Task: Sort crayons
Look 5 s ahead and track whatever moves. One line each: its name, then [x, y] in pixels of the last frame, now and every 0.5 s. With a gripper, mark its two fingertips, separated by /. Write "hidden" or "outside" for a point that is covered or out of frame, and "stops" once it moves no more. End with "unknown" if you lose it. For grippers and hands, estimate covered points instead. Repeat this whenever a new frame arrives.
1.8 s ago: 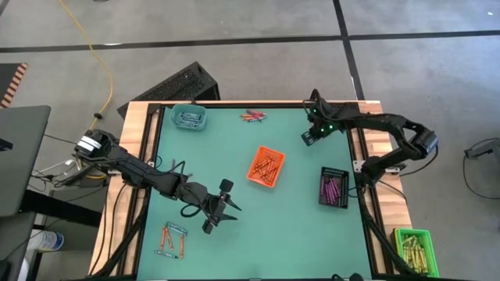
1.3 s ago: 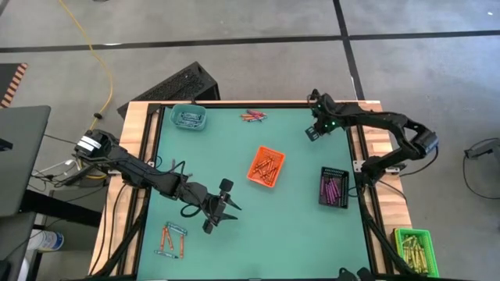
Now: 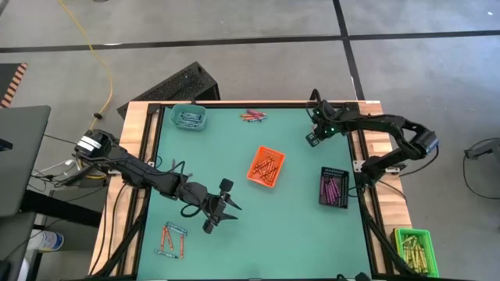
orange crayon: hidden hidden hidden hidden [275, 150] [263, 165] stops
robot's right gripper: [316, 134]/[318, 133] [316, 139]/[318, 137] [315, 139]/[315, 138] [295, 140]/[295, 140] [276, 149]/[276, 149] [267, 165]/[267, 165] [267, 166]/[267, 165] [270, 164]/[270, 163] [272, 156]/[270, 150] [297, 139]/[299, 133] [318, 130]/[322, 127]

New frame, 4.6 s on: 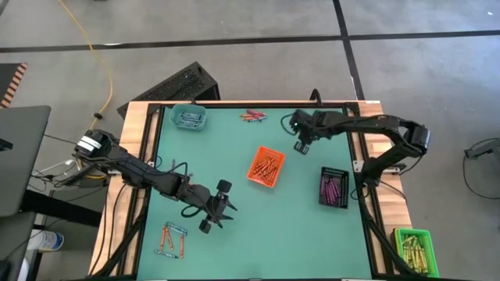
purple crayon: hidden [323, 127] [323, 127] [323, 127] [322, 128] [320, 132] [316, 135] hidden hidden hidden hidden
robot's right gripper: [301, 137]/[304, 132] [321, 129]/[325, 126] [322, 129]/[326, 126] [321, 128]/[325, 126] [319, 132]/[322, 130] [319, 132]/[319, 132] [313, 132]/[313, 132] [308, 146]/[308, 146] [314, 164]/[314, 163] [331, 181]/[331, 180] [335, 187]/[335, 187]

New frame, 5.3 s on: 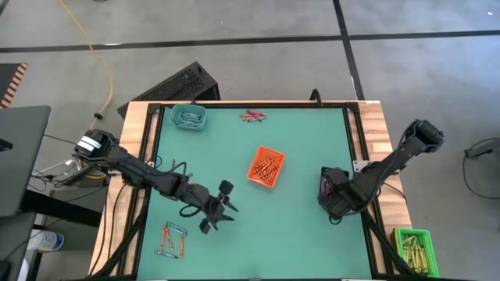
robot's left gripper: [239, 212]/[235, 219] [232, 195]/[229, 202] [198, 172]/[200, 179] [187, 177]/[190, 183] [184, 188]/[185, 195] [181, 190]/[182, 197] [183, 193]/[183, 199] [187, 198]/[187, 204] [185, 190]/[186, 197] [185, 189]/[185, 196] [186, 195]/[186, 196]
robot's right gripper: [335, 189]/[336, 188] [331, 187]/[337, 183] [316, 177]/[321, 171] [299, 183]/[302, 176] stops

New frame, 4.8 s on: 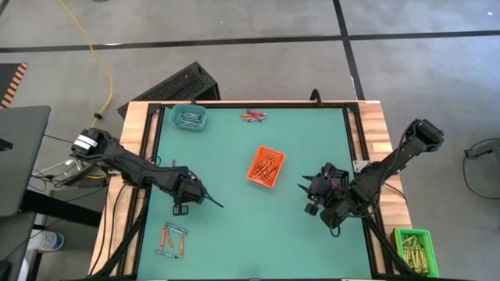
robot's left gripper: [184, 193]/[184, 196] [187, 196]/[187, 196] [203, 201]/[203, 202] [216, 198]/[216, 198] [244, 183]/[244, 183] [259, 167]/[259, 167] [271, 169]/[271, 169] [268, 166]/[269, 171] [248, 184]/[246, 192] [208, 206]/[205, 215] [184, 191]/[183, 199]

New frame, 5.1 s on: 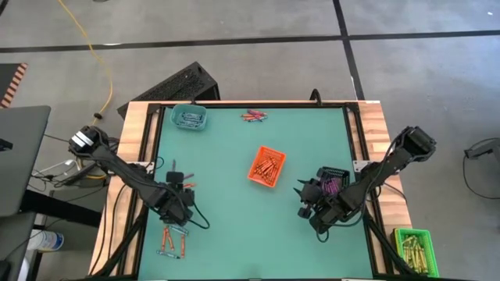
robot's left gripper: [182, 192]/[181, 201] [178, 195]/[178, 200] [184, 194]/[182, 200] [185, 190]/[184, 196] [187, 193]/[186, 198] [189, 196]/[189, 197] [198, 198]/[198, 198] [218, 181]/[218, 181] [217, 142]/[217, 142] [205, 123]/[205, 123] [198, 115]/[198, 115]

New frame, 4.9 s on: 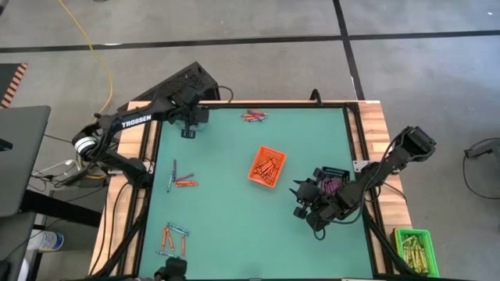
purple crayon: [184, 177] [184, 177] [184, 177] [184, 177] [184, 177] [184, 177] [184, 177] [184, 177] [189, 176] [195, 174] [198, 173]
robot's left gripper: [199, 116]/[199, 116] [197, 109]/[197, 112] [199, 111]/[199, 117] [199, 139]/[199, 146] [197, 167]/[197, 173] [189, 172]/[189, 178] [188, 173]/[189, 179] [189, 174]/[189, 177] [190, 176]/[190, 176] [201, 169]/[201, 169] [224, 167]/[224, 167]

